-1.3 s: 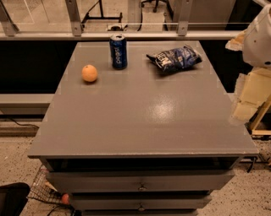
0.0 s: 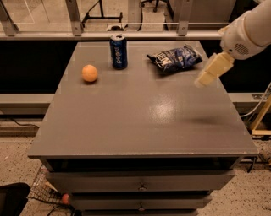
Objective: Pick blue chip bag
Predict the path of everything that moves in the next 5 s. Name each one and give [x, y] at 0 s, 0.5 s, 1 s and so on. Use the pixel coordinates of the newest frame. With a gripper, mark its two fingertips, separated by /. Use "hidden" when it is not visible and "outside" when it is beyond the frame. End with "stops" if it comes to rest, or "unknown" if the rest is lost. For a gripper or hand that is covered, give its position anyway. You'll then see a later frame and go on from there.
blue chip bag: [175, 59] [175, 59] [175, 59] [175, 59] [175, 59] [171, 59] [169, 58] [167, 57] [167, 56] [171, 52] [176, 46]
robot gripper: [197, 85]/[200, 77] [188, 80]/[191, 72] [180, 76]/[182, 67] [171, 72]/[174, 63] [163, 70]/[166, 60] [160, 71]/[164, 60] [158, 71]/[162, 59] [161, 67]/[163, 60] [162, 65]/[163, 60] [167, 60]/[168, 55] [172, 54]/[173, 49]

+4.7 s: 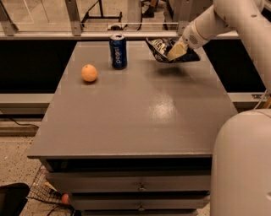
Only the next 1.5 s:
blue chip bag: [172, 51] [178, 43] [184, 35] [188, 30]
robot gripper: [169, 58]/[170, 54] [173, 52]/[175, 47] [178, 45]/[179, 40] [182, 40]/[182, 36]

